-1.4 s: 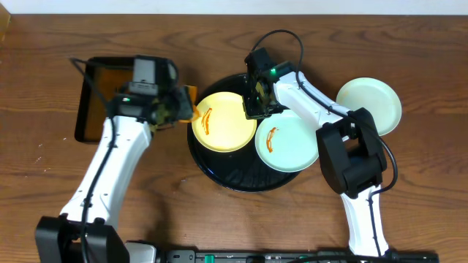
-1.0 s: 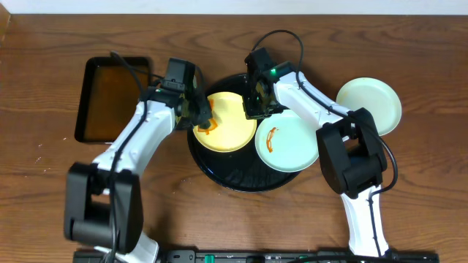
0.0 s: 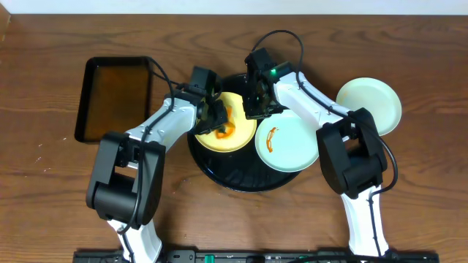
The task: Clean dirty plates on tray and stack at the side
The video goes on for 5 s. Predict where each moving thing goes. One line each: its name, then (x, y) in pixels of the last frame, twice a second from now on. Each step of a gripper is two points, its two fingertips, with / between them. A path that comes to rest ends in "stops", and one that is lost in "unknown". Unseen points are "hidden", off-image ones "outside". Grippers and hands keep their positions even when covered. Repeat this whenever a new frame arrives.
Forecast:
yellow plate: (224, 122) (224, 122) (224, 122) (224, 122) (224, 122) (224, 122) (224, 122) (226, 115) (236, 97) (258, 74) (259, 60)
orange and green sponge: (224, 123) (222, 117) (220, 111) (210, 111) (204, 116) (222, 122) (216, 120) (192, 108) (173, 103) stops
robot's left gripper: (227, 115)/(228, 114) (203, 110)/(204, 109) (223, 97)/(224, 97) (216, 106)/(217, 106) (205, 102)/(206, 102) (233, 118)/(234, 118) (213, 119)/(214, 119) (194, 94)/(195, 93) (173, 94)/(174, 93) stops
robot's right gripper: (253, 116)/(253, 116) (253, 116)/(253, 116) (253, 116)/(253, 116) (253, 116)/(253, 116) (253, 116)/(253, 116) (253, 116)/(253, 116) (253, 116)/(253, 116) (253, 115)/(253, 115) (265, 79)/(265, 79) (287, 56)/(287, 56) (271, 36)/(271, 36)

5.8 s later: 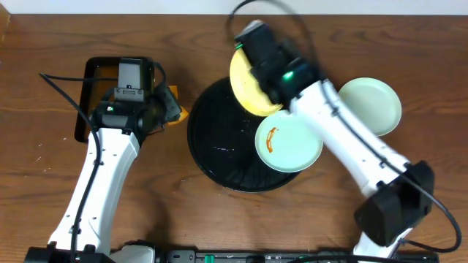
yellow plate: (258, 80) (332, 85) (364, 95) (367, 106) stops
mint green plate: (289, 140) (289, 140) (289, 140) (289, 140) (289, 140) (289, 140) (288, 140) (274, 136) (258, 131) (245, 127) (245, 127)
orange and green sponge: (174, 105) (174, 105) (174, 105) (174, 105) (175, 105) (175, 104) (175, 104) (176, 104) (178, 104) (188, 106) (229, 114)
robot's left gripper: (175, 95)/(176, 94) (175, 95)/(176, 94) (175, 95)/(176, 94) (175, 95)/(176, 94) (175, 93)/(176, 93) (175, 93)/(176, 93) (175, 93)/(176, 93) (175, 93)/(176, 93) (175, 93)/(176, 93) (186, 94)/(187, 94) (237, 107)/(238, 107)
robot's right gripper: (280, 55)/(280, 55) (369, 70)/(369, 70) (397, 102)/(410, 111) (359, 109)/(374, 124) (326, 137)/(346, 144) (312, 144)/(329, 149) (312, 153)/(320, 155) (311, 147)/(311, 147) (279, 122)/(279, 122) (275, 128)/(275, 128) (275, 128)/(275, 128)

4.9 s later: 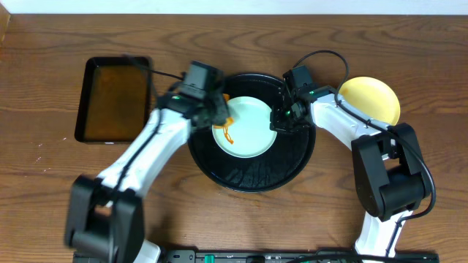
orange and green sponge: (222, 112) (247, 122) (239, 124) (224, 120) (240, 121) (227, 118) (227, 117) (240, 126) (239, 130) (210, 120) (169, 97)
robot's left gripper: (228, 103)/(229, 102) (257, 113)/(258, 112) (244, 121)/(245, 120) (223, 105)/(225, 105) (250, 109)/(253, 109) (227, 113)/(228, 113) (235, 102)/(236, 102) (251, 117)/(252, 117) (249, 125)/(250, 125) (217, 102)/(218, 101) (177, 62)/(178, 61)

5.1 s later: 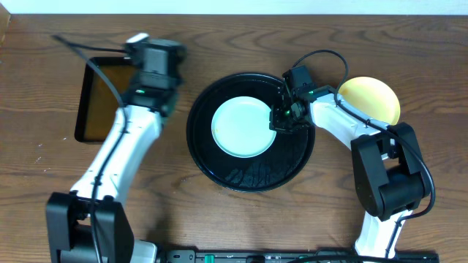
mint green plate: (244, 127) (244, 127) (244, 127) (244, 127) (244, 127) (244, 127) (244, 127) (247, 121) (253, 109) (259, 97) (257, 88)
orange and green sponge: (163, 94) (131, 81) (124, 89) (126, 97) stops
robot's left gripper: (165, 58)/(166, 58) (124, 58)/(126, 58) (115, 68)/(117, 67) (109, 82)/(130, 71) (99, 80)/(125, 66) stops
robot's right gripper: (274, 127)/(274, 127) (274, 127)/(274, 127) (274, 127)/(274, 127) (274, 127)/(274, 127) (281, 120)/(281, 120) (290, 101)/(298, 101) (261, 113)/(281, 111) (265, 121)/(275, 120) (280, 120)/(280, 120) (289, 81)/(289, 81) (268, 71)/(268, 71)

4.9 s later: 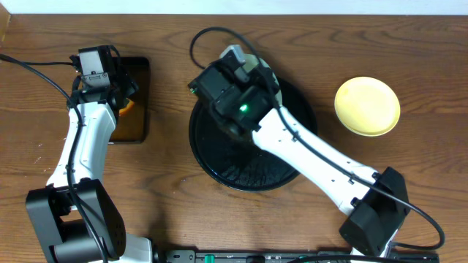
mint green plate: (257, 88) (256, 85) (244, 114) (249, 116) (254, 117) (258, 118) (258, 118) (258, 118) (258, 118) (251, 120) (248, 121)
robot's left gripper: (99, 80)/(125, 66) (99, 80)/(125, 66) (99, 80)/(125, 66) (99, 80)/(125, 66) (98, 80)/(125, 66) (136, 90)/(159, 77) (207, 102)/(230, 95) (223, 110)/(245, 108) (168, 94)/(190, 87) (140, 79)/(163, 67) (116, 91)/(136, 76)
robot's right gripper: (270, 70)/(270, 70) (266, 68)/(266, 68) (265, 92)/(265, 92) (290, 110)/(290, 110) (283, 121)/(287, 121) (272, 112)/(295, 111) (283, 110)/(308, 112) (289, 115)/(306, 118) (281, 116)/(297, 118) (274, 118)/(281, 119) (276, 121)/(277, 121)

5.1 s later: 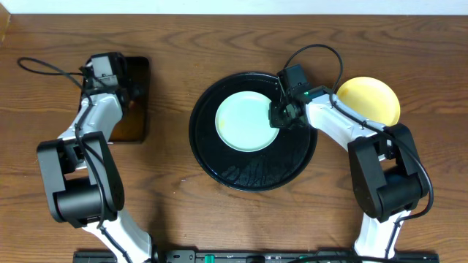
orange and green sponge: (120, 99) (123, 100) (121, 97) (118, 88) (117, 83) (116, 74) (140, 70) (212, 104) (211, 104) (210, 104) (186, 93)
robot's left gripper: (111, 88)/(131, 73) (116, 93)/(134, 81) (122, 87)/(123, 86) (105, 61)/(107, 60) (117, 71)/(118, 71) (120, 77)/(121, 76) (141, 60)/(142, 60) (230, 106)/(231, 105) (232, 119)/(233, 119) (215, 102)/(216, 102) (178, 75)/(180, 74)

